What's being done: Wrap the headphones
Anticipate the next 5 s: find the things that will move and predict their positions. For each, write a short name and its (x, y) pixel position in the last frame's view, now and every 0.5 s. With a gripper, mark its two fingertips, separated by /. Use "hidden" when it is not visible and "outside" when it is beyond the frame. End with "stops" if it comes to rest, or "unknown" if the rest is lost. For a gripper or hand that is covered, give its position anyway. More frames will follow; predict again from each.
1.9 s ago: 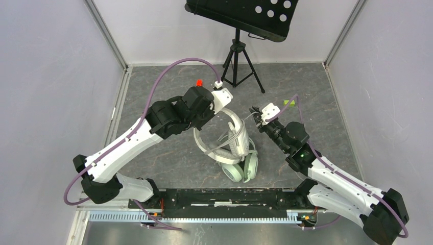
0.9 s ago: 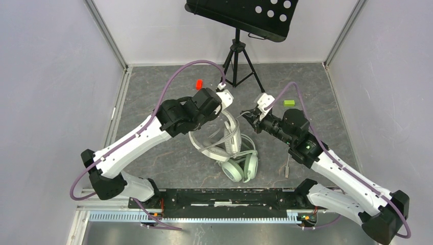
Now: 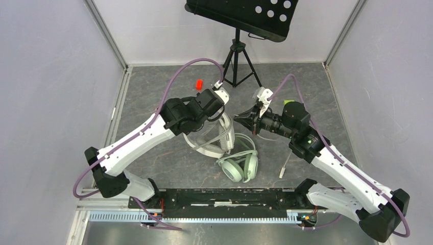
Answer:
white wired headphones: (211, 130) (213, 129) (214, 126) (217, 119) (220, 112) (224, 104) (227, 96) (229, 93) (231, 91) (234, 92) (237, 93)
robot's left gripper: (191, 111)/(191, 111) (191, 110)/(191, 110) (190, 106)/(190, 107) (189, 103)/(190, 104) (189, 102)/(190, 102) (193, 97)/(194, 97) (192, 93)/(193, 93) (195, 91)/(196, 91) (198, 90)/(198, 90) (203, 91)/(203, 91) (206, 91)/(206, 91)
robot's right gripper: (234, 117)/(234, 117) (230, 122)/(230, 122) (229, 118)/(229, 118) (229, 123)/(229, 123) (227, 124)/(227, 122) (227, 120)/(227, 119) (229, 123)/(229, 122) (227, 133)/(228, 131) (228, 133)/(229, 129) (224, 135)/(226, 130) (220, 138)/(221, 135)

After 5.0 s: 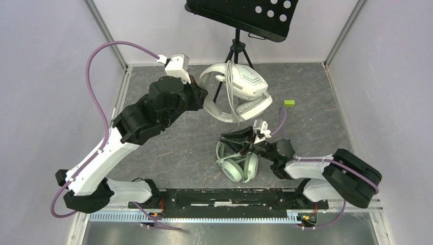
white wired headphones: (237, 93) (236, 93) (235, 93) (235, 93) (235, 93) (236, 93) (238, 98) (243, 114) (235, 138) (223, 143) (216, 140)
robot's left gripper: (206, 91)/(206, 91) (205, 91)/(206, 91) (204, 91)/(204, 91) (204, 91)/(204, 91) (204, 91)/(204, 91) (206, 91)/(206, 91) (210, 93)/(210, 93) (221, 105)/(221, 105) (213, 122)/(213, 122) (203, 120)/(203, 120) (198, 117)/(198, 117)
robot's right gripper: (219, 139)/(221, 135) (222, 141)/(222, 141) (224, 147)/(226, 141) (230, 147)/(233, 138) (227, 151)/(230, 142) (225, 150)/(227, 145) (229, 141)/(229, 141) (237, 126)/(237, 126) (250, 115)/(250, 115) (247, 116)/(247, 116) (240, 126)/(240, 126)

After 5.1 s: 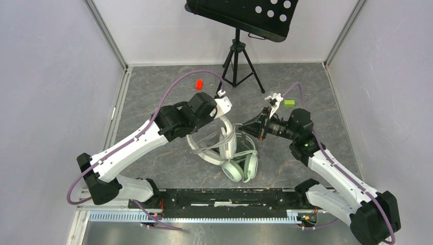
white wired headphones: (214, 139) (216, 137) (221, 134) (212, 129) (212, 129) (218, 108) (228, 93) (235, 89) (237, 84) stops
robot's left gripper: (197, 115)/(197, 115) (198, 114)/(198, 114) (199, 114)/(200, 114) (190, 114)/(190, 114) (191, 114)/(191, 115) (191, 100)/(192, 100) (200, 88)/(201, 88) (207, 85)/(208, 85) (210, 80)/(210, 80) stops
robot's right gripper: (239, 127)/(239, 127) (239, 127)/(239, 127) (243, 121)/(243, 121) (245, 116)/(245, 116) (242, 106)/(245, 104) (246, 125)/(252, 113) (241, 143)/(245, 128) (231, 145)/(235, 130) (224, 141)/(227, 131) (219, 144)/(223, 133) (216, 137)/(216, 137)

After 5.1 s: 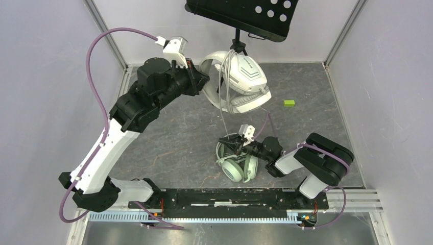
white wired headphones: (236, 82) (228, 75) (220, 73) (210, 70) (199, 65) (191, 64) (198, 60) (209, 58) (213, 78) (213, 113) (211, 122)
robot's left gripper: (208, 77)/(208, 77) (197, 70)/(197, 70) (190, 72)/(190, 72) (177, 68)/(178, 68) (163, 62)/(164, 62) (154, 63)/(154, 63) (163, 65)/(163, 65) (182, 61)/(183, 61) (188, 75)/(189, 75) (195, 98)/(195, 98) (198, 105)/(198, 106)
robot's right gripper: (219, 139)/(219, 139) (223, 137)/(223, 137) (227, 139)/(227, 139) (227, 141)/(227, 141) (228, 147)/(228, 147) (237, 141)/(237, 141) (226, 146)/(226, 146) (218, 144)/(218, 144) (228, 129)/(228, 129) (235, 126)/(235, 126) (232, 123)/(232, 123)

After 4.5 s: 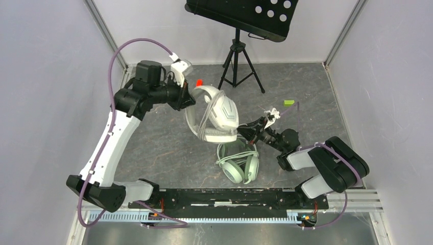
white wired headphones: (213, 115) (211, 122) (208, 127) (206, 128) (205, 126) (204, 122) (202, 119) (202, 114) (208, 102) (217, 87) (226, 71)
robot's left gripper: (195, 102)/(195, 102) (198, 104)/(198, 104) (198, 105)/(198, 105) (196, 103)/(196, 103) (193, 102)/(193, 102) (186, 103)/(186, 103) (178, 107)/(179, 107) (180, 105)/(181, 105) (178, 102)/(178, 102) (188, 87)/(188, 87) (199, 67)/(199, 67)
robot's right gripper: (235, 127)/(235, 127) (231, 123)/(231, 123) (229, 122)/(229, 122) (229, 116)/(229, 116) (226, 116)/(226, 116) (226, 108)/(226, 108) (216, 102)/(217, 103) (212, 103)/(212, 103) (228, 101)/(233, 97) (235, 122)/(241, 112) (229, 134)/(232, 121)

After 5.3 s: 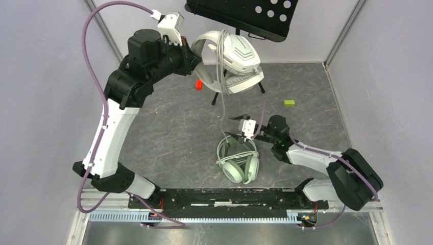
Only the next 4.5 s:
white wired headphones: (228, 62) (230, 60) (229, 59) (231, 62) (229, 73) (223, 90) (219, 109) (213, 111) (212, 107) (211, 105)
robot's left gripper: (200, 58)/(201, 58) (202, 56)/(203, 56) (201, 55)/(201, 55) (202, 55)/(202, 56) (203, 72)/(203, 72) (196, 82)/(196, 82) (203, 95)/(203, 95) (196, 91)/(196, 91) (193, 86)/(193, 86) (191, 88)/(192, 88)
robot's right gripper: (225, 132)/(228, 119) (221, 133)/(224, 121) (221, 130)/(225, 118) (225, 125)/(225, 125) (246, 103)/(246, 103) (259, 81)/(259, 81) (247, 81)/(247, 81) (240, 90)/(240, 90) (237, 90)/(237, 90) (234, 87)/(234, 87)

